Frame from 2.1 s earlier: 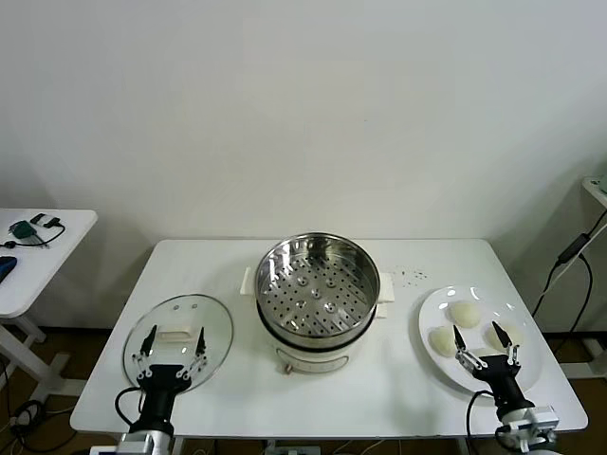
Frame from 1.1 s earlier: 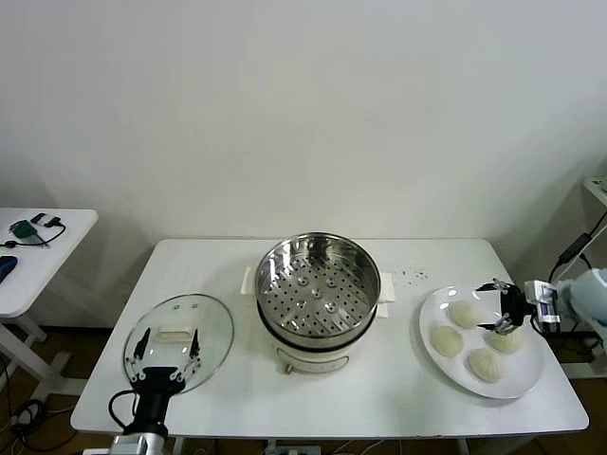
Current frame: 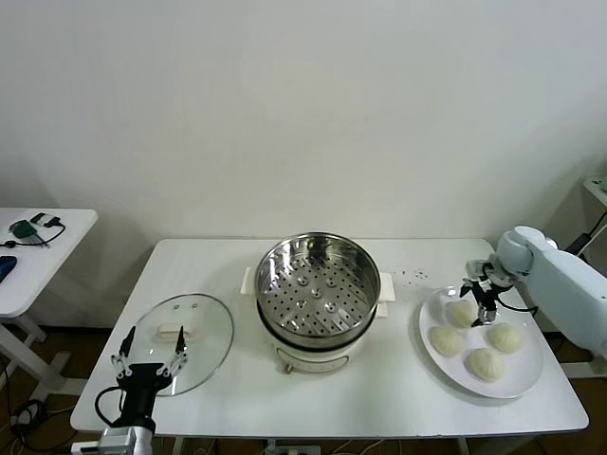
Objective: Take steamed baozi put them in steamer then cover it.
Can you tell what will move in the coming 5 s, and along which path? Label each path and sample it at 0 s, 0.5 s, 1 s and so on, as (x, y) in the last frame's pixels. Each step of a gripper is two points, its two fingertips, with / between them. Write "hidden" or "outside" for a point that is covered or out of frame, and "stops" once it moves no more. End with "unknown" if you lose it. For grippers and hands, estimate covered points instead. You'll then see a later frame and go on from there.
white steamed baozi: (465, 314) (455, 290) (445, 267) (435, 244) (363, 224) (321, 250) (318, 267) stops
robot's left gripper: (133, 328)/(179, 327) (131, 330)/(177, 329) (128, 332)/(174, 331) (129, 335)/(175, 334) (125, 335)/(173, 333) (115, 337)/(163, 334) (113, 339)/(161, 336) (112, 341)/(160, 338) (120, 343)/(168, 341) (117, 348)/(166, 346) (115, 352)/(164, 350)
robot's right gripper: (460, 297)/(471, 326) (461, 302)/(471, 326) (451, 274)/(465, 296) (393, 213)/(417, 229) (320, 230)/(350, 235) (306, 259)/(334, 259) (303, 267)/(336, 266) (314, 243)/(349, 248) (392, 228)/(419, 257) (442, 285)/(456, 319) (453, 320)/(462, 353)

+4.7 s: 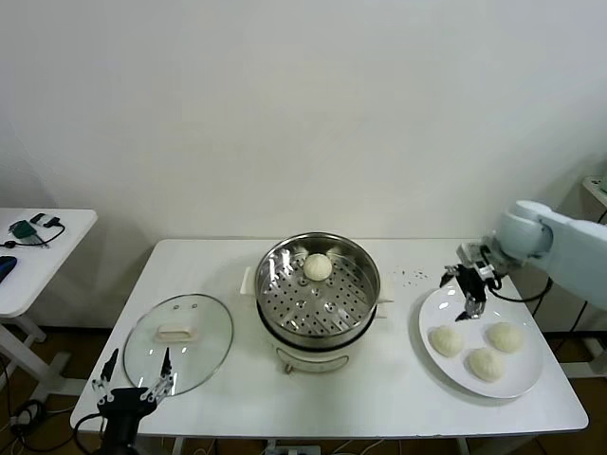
white steamed baozi: (447, 340) (447, 340) (447, 340) (446, 335) (431, 274) (363, 235) (305, 250) (287, 282) (288, 294) stops
robot's left gripper: (115, 350)/(165, 349) (115, 354)/(164, 352) (121, 354)/(170, 353) (124, 357)/(172, 356) (134, 357)/(182, 357) (147, 350)/(194, 353) (149, 347)/(197, 351) (146, 345)/(193, 349) (147, 341)/(194, 345) (145, 341)/(192, 344) (136, 341)/(184, 344)
robot's right gripper: (450, 306)/(461, 340) (451, 323)/(459, 357) (447, 327)/(453, 355) (449, 316)/(454, 341) (417, 237)/(422, 263) (338, 211)/(342, 238) (293, 252)/(297, 279) (288, 276)/(294, 303) (293, 268)/(301, 301) (353, 244)/(363, 278) (438, 291)/(449, 327)

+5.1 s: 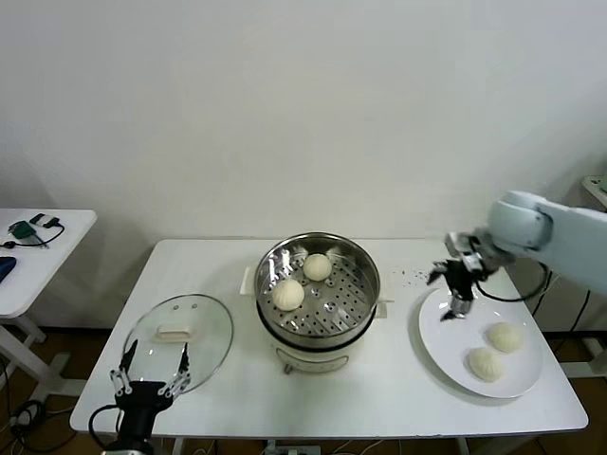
white steamed baozi: (487, 364) (487, 364) (482, 352) (470, 323) (459, 294) (426, 280) (361, 286) (324, 311) (318, 320) stops
robot's left gripper: (135, 342)/(183, 345) (131, 349)/(180, 351) (130, 352)/(178, 353) (130, 353)/(178, 353) (130, 355)/(178, 355) (136, 355)/(184, 356) (137, 354)/(185, 355) (135, 354)/(182, 356) (137, 353)/(184, 355) stops
robot's right gripper: (451, 302)/(463, 338) (482, 336)/(495, 373) (483, 344)/(497, 380) (479, 349)/(490, 375) (458, 294)/(477, 317) (391, 249)/(420, 261) (328, 282)/(359, 283) (303, 318)/(337, 315) (299, 306)/(339, 305) (367, 245)/(399, 268) (473, 268)/(492, 302)

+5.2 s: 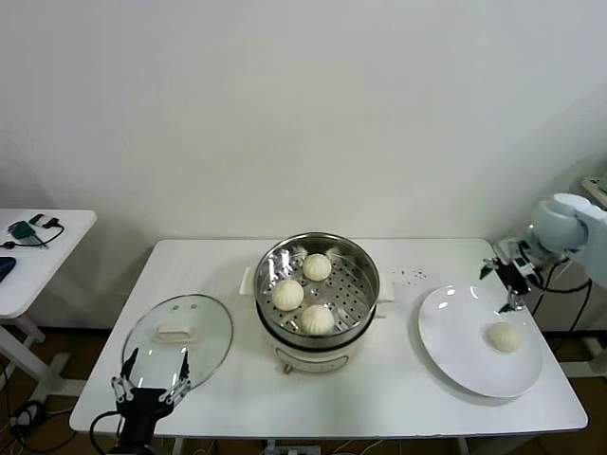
white steamed baozi: (506, 337) (506, 337) (496, 320) (486, 303) (476, 286) (387, 222) (349, 261) (344, 285) (344, 290) stops
robot's left gripper: (136, 350)/(184, 352) (133, 353)/(182, 355) (132, 355)/(180, 357) (132, 356)/(180, 358) (140, 350)/(188, 353) (154, 347)/(201, 351) (157, 347)/(203, 353) (152, 347)/(198, 352) (151, 347)/(197, 352) (145, 344)/(191, 349) (141, 335)/(189, 341)
robot's right gripper: (492, 288)/(508, 322) (508, 314)/(519, 347) (503, 321)/(513, 354) (502, 321)/(510, 347) (459, 260)/(463, 284) (377, 215)/(380, 239) (345, 253)/(349, 278) (346, 276)/(351, 302) (344, 268)/(350, 300) (346, 233)/(348, 266) (358, 208)/(346, 241)

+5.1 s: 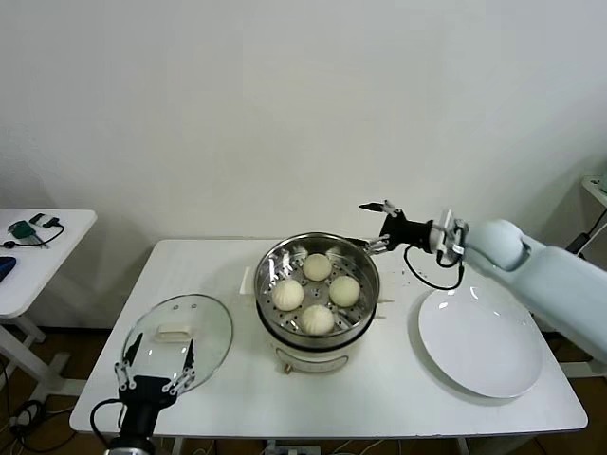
glass lid with white handle: (178, 344) (178, 344) (178, 344) (178, 344) (178, 344) (177, 342) (173, 340) (157, 328) (161, 299) (216, 281) (292, 274)
robot's left gripper: (140, 335)/(189, 340) (133, 325)/(180, 337) (152, 319)/(170, 344) (167, 318)/(174, 343) (170, 307)/(174, 331) (170, 297)/(174, 317) (171, 306)/(173, 312) (158, 296)/(158, 299) (140, 261)/(142, 263) (210, 230)/(211, 233) (287, 231)/(287, 233)
robot's right gripper: (363, 205)/(347, 237) (404, 211)/(375, 233) (455, 247)/(422, 259) (485, 273)/(449, 282) (495, 283)/(458, 291) (492, 288)/(456, 297) (491, 289)/(455, 298) (492, 285)/(456, 295) (489, 280)/(453, 290) (489, 279)/(454, 289) (500, 285)/(464, 295)

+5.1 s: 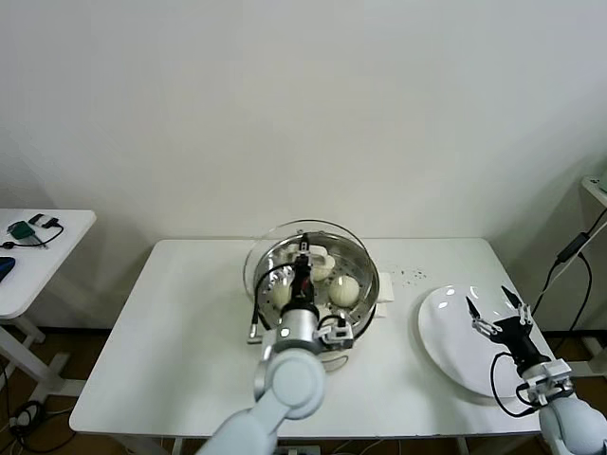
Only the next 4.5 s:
glass lid with white handle: (307, 273) (316, 278) (319, 282) stops
robot's left gripper: (299, 234)/(299, 236) (318, 239)/(318, 242) (316, 242)/(317, 245) (312, 246)/(313, 248) (313, 245)/(313, 248) (310, 239)/(311, 257) (301, 244)/(306, 273) (264, 241)/(278, 270) (175, 251)/(212, 270) (135, 304)/(182, 305)
robot's right gripper: (502, 287)/(466, 297) (509, 289)/(473, 299) (510, 287)/(473, 297) (510, 287)/(473, 298) (510, 288)/(474, 298) (511, 287)/(474, 298) (510, 284)/(473, 294) (504, 284)/(468, 294) (498, 287)/(462, 297) (497, 298)/(460, 308)

